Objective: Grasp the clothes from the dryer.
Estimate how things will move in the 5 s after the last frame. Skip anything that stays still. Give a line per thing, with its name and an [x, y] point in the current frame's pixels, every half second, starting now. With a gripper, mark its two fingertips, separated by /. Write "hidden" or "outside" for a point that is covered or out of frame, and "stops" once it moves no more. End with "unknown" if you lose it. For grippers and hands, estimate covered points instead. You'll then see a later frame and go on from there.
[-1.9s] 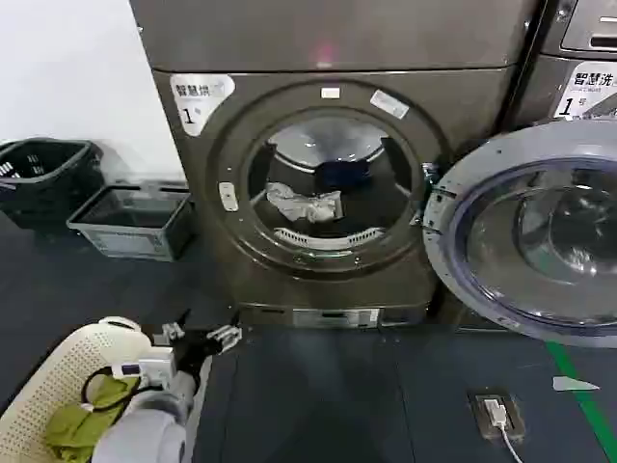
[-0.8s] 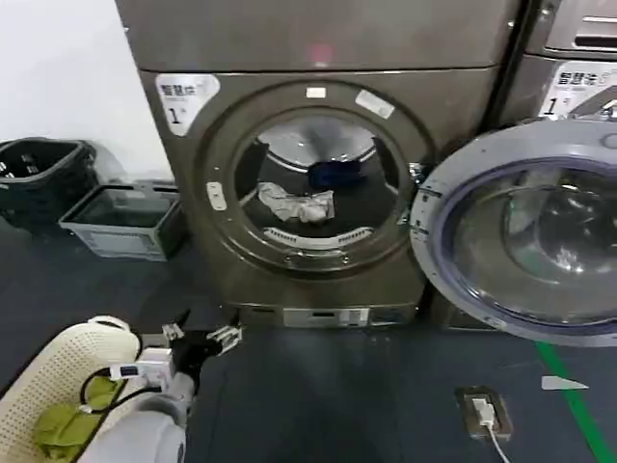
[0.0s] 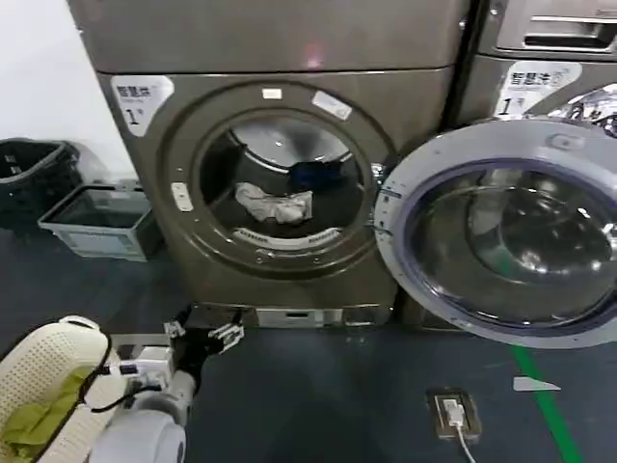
light grey cloth: [274, 205] [265, 205] [259, 207] [252, 210] [246, 214] [244, 221] [242, 230] [239, 241] [237, 252] [232, 262] [230, 274]
robot's left gripper: [197, 320]/[235, 321] [197, 319]/[235, 320] [197, 315]/[236, 317] [196, 314]/[235, 315] [195, 315]/[234, 317] [194, 317]/[233, 319] [193, 319]/[232, 320] [194, 323]/[233, 324] [196, 321]/[235, 323] [193, 315]/[230, 316] [199, 287]/[232, 288]

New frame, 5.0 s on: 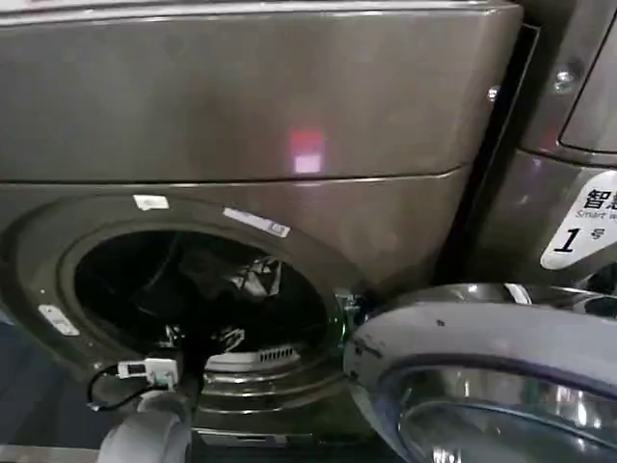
light grey cloth: [230, 274] [228, 287] [228, 287] [228, 287] [228, 287] [229, 290] [231, 294] [235, 292] [234, 279] hidden hidden
robot's left gripper: [199, 287]/[232, 288] [211, 267]/[240, 268] [222, 241]/[243, 258] [228, 257]/[231, 284] [227, 275]/[224, 302] [230, 292]/[227, 318] [233, 309]/[233, 309] [236, 302]/[236, 302] [257, 255]/[257, 255] [252, 186]/[252, 186] [237, 176]/[237, 176]

